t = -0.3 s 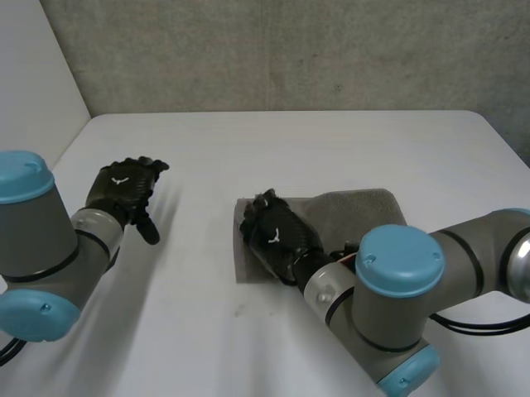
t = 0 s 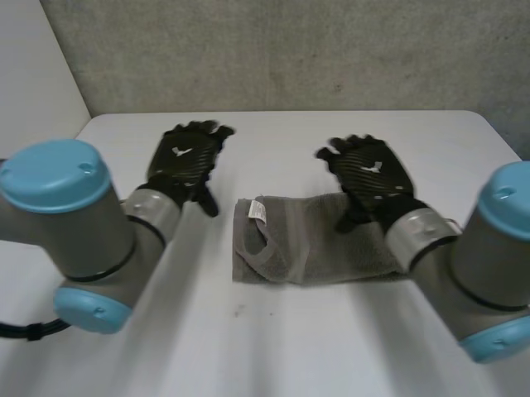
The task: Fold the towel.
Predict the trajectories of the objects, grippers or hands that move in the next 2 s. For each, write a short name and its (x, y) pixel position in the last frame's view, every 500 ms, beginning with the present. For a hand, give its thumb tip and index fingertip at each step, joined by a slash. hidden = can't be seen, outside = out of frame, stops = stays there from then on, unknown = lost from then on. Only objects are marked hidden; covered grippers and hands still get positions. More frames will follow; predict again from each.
gray towel: (321, 237) (322, 236) (306, 236) (281, 238) (282, 240)
left robot hand: (214, 213)/(232, 131) (233, 244)/(252, 168) (222, 251)/(238, 176) (218, 241)/(230, 163) (262, 251)/(275, 176)
right robot hand: (340, 228)/(319, 154) (387, 243)/(372, 194) (348, 256)/(332, 221) (270, 259)/(249, 212) (302, 256)/(286, 191)

